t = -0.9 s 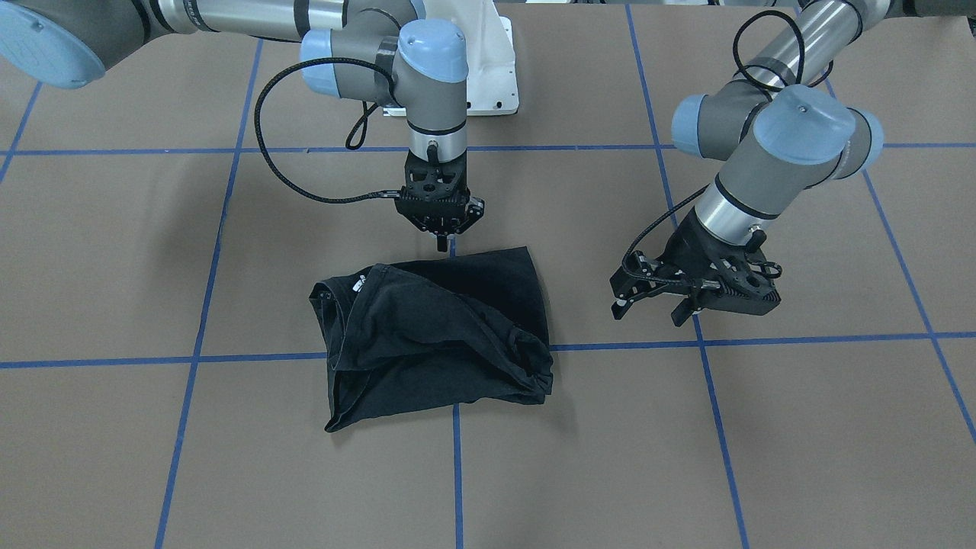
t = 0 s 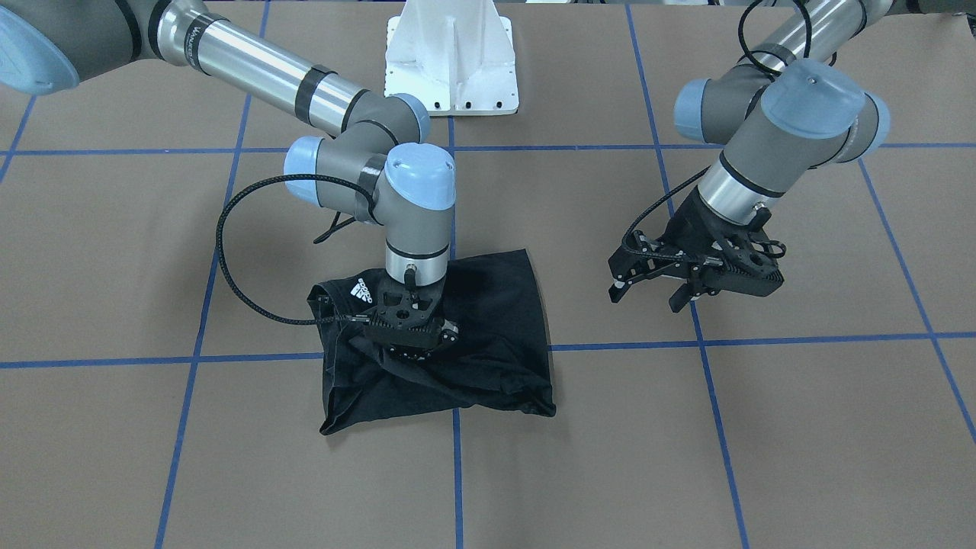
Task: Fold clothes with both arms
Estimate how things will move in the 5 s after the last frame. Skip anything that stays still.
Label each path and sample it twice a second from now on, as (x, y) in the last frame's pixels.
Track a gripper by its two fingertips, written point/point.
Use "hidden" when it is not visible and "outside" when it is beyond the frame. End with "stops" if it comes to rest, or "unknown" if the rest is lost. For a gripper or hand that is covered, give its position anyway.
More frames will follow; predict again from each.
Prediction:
black t-shirt: (435, 339) (416, 389) (413, 397) stops
robot's left gripper: (670, 309)/(615, 300) (674, 290)/(619, 279) (674, 289)/(620, 278) (673, 285)/(618, 274) (673, 269)/(617, 258) (677, 268)/(621, 257) (685, 270)/(628, 260) (769, 282)/(705, 270) outside/(897, 260) outside outside
robot's right gripper: (412, 367)/(412, 367) (389, 434)/(389, 434) (390, 412)/(369, 412) (360, 411)/(340, 411) (365, 468)/(365, 468) (351, 469)/(341, 470) (340, 411)/(278, 411) (241, 381)/(170, 383) (103, 324)/(28, 333) outside outside

